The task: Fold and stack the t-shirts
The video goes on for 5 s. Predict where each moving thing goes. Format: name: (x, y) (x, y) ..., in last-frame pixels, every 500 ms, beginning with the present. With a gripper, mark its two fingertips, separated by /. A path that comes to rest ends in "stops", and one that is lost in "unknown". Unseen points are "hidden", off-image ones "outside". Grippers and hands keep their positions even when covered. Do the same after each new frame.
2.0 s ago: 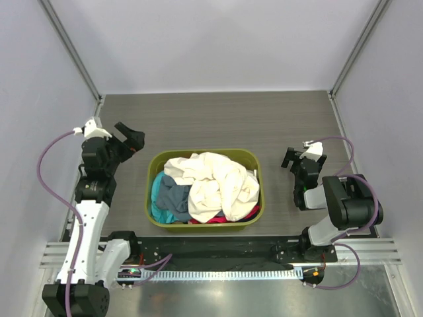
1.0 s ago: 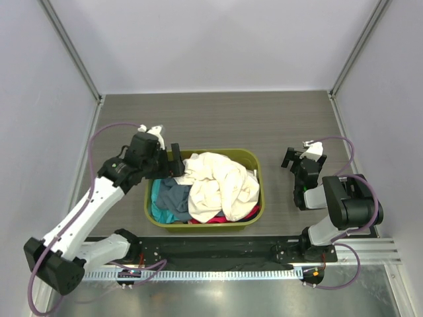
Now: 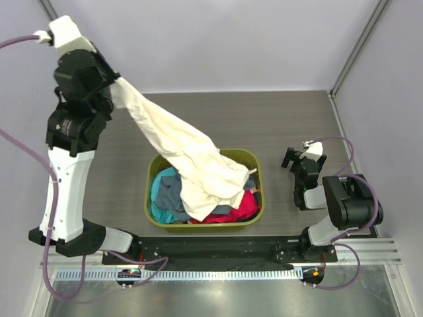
cream t-shirt: (191, 157) (185, 176) (185, 176) (186, 175) (165, 151) (112, 155) (112, 163) stops
olive green bin of clothes: (205, 190) (205, 190) (205, 190) (206, 190) (207, 189) (207, 189) (207, 189) (207, 189) (207, 189) (207, 189) (247, 172)
robot's left gripper: (99, 58)/(100, 58) (117, 116)/(139, 108) (136, 142)/(158, 134) (156, 158)/(162, 156) (116, 113)/(118, 112) (103, 141)/(111, 124) (118, 171)/(134, 156) (125, 175)/(141, 161) stops
robot's right gripper: (290, 153)/(311, 158) (290, 153)/(311, 158) (290, 153)/(311, 158) (290, 153)/(311, 158) (290, 153)/(311, 158) (290, 153)/(311, 158) (290, 153)/(311, 158) (289, 153)/(310, 157) (267, 91)/(287, 96) (260, 173)/(266, 175) (289, 168)/(290, 169)

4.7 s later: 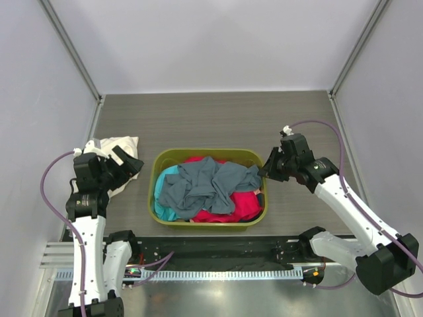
olive green bin of clothes: (208, 189) (282, 156) (311, 162) (329, 166) (329, 166) (349, 169) (363, 172) stops
robot's left gripper: (126, 174)/(142, 162) (128, 174)/(144, 162) (133, 174)/(149, 163) (133, 174)/(149, 163) (131, 174)/(147, 163) (129, 174)/(145, 163) (129, 175)/(145, 163) (107, 178)/(126, 164) (102, 183)/(120, 168) (96, 185)/(113, 169) (94, 185)/(111, 169)
robot's right gripper: (261, 173)/(263, 174) (333, 173)/(335, 175) (365, 193)/(368, 200) (345, 156)/(357, 177) (258, 124)/(276, 132) (257, 160)/(277, 167) (278, 169)/(296, 181) (209, 164)/(229, 163) (140, 163)/(153, 160) (137, 165)/(145, 164) (139, 170)/(140, 170)

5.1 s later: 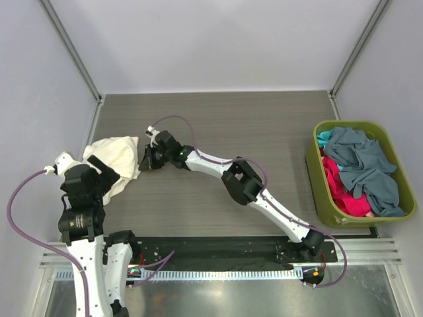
cream t-shirt: (112, 164) (185, 167) (234, 171) (237, 168) (226, 163) (214, 165) (213, 175) (215, 141) (216, 149) (217, 177) (219, 177)
robot's left gripper: (94, 185)/(111, 169) (108, 178)/(122, 165) (177, 172)/(194, 167) (210, 191)/(225, 188) (169, 148)/(169, 148) (130, 168)/(131, 167) (119, 170)/(119, 170) (108, 124)/(108, 124) (120, 168)/(120, 168) (119, 164)/(120, 164) (126, 169)/(127, 169)
robot's right gripper: (140, 170)/(140, 170) (207, 135)/(207, 135) (229, 172)/(229, 172) (251, 160)/(251, 160) (276, 142)/(276, 142) (284, 146)/(284, 146) (293, 155)/(293, 155) (293, 98)/(293, 98) (289, 152)/(289, 152) (290, 146)/(293, 148) (235, 128)/(256, 134)

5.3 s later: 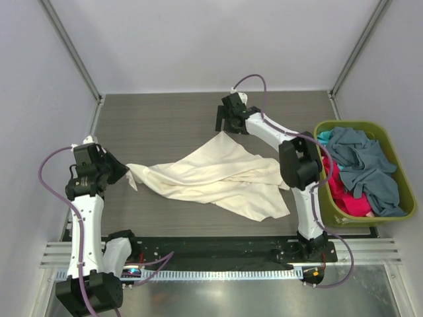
cream t-shirt: (219, 177) (219, 177) (218, 170) (212, 150) (199, 147) (213, 162) (210, 153) (212, 142) stops
robot's left gripper: (127, 168)/(127, 168) (127, 168)/(128, 168) (127, 167)/(127, 167) (115, 124)/(115, 123) (81, 104)/(82, 104) (80, 52)/(81, 52) (146, 102)/(160, 98) (150, 117)/(164, 111) (157, 142)/(170, 135) (137, 138)/(151, 132) (124, 148)/(140, 140)
robot's right gripper: (219, 129)/(238, 131) (215, 134)/(229, 133) (224, 136)/(224, 136) (253, 93)/(253, 93) (321, 117)/(322, 117) (336, 73)/(337, 73) (278, 112)/(300, 117) (240, 129)/(260, 135) (249, 152)/(268, 160) (261, 147)/(278, 157) (257, 140)/(277, 147)

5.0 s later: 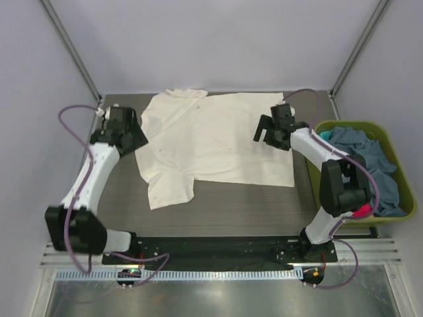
cream t-shirt: (211, 142) (211, 142) (211, 142) (211, 142) (211, 142) (211, 141) (210, 142) (211, 136) (211, 131) stops
robot's left gripper: (126, 152)/(142, 143) (147, 209)/(160, 201) (157, 198)/(157, 198) (151, 192)/(152, 191) (150, 191)/(150, 191) (145, 180)/(145, 180) (144, 172)/(144, 172) (155, 132)/(155, 132) (152, 116)/(164, 111) (136, 166)/(147, 153) (138, 168)/(147, 157)
robot's right gripper: (256, 140)/(276, 146) (261, 158)/(282, 165) (267, 171)/(288, 180) (281, 184)/(297, 194) (286, 181)/(289, 183) (286, 184)/(286, 184) (289, 175)/(289, 175) (284, 150)/(284, 150) (276, 124)/(293, 133) (274, 154)/(292, 164) (277, 158)/(292, 166)

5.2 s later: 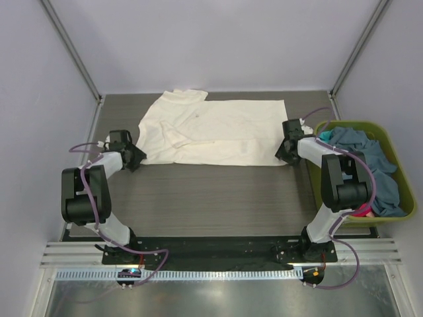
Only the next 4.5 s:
cream t-shirt: (211, 131) (208, 120) (201, 143) (198, 154) stops
robot's left gripper: (139, 165)/(144, 157) (126, 134)/(126, 133) (119, 186)/(120, 184) (112, 192)/(118, 175) (116, 146)/(128, 129) (140, 101)/(152, 90) (152, 102)/(165, 93) (167, 101)/(173, 98) (169, 102)/(169, 102) (160, 102)/(174, 95)
robot's right gripper: (281, 159)/(290, 164) (281, 142)/(281, 142) (278, 172)/(279, 172) (273, 178)/(286, 188) (257, 167)/(273, 175) (248, 167)/(265, 172) (241, 172)/(257, 176) (240, 172)/(257, 175) (239, 134)/(255, 139) (255, 113)/(271, 118)

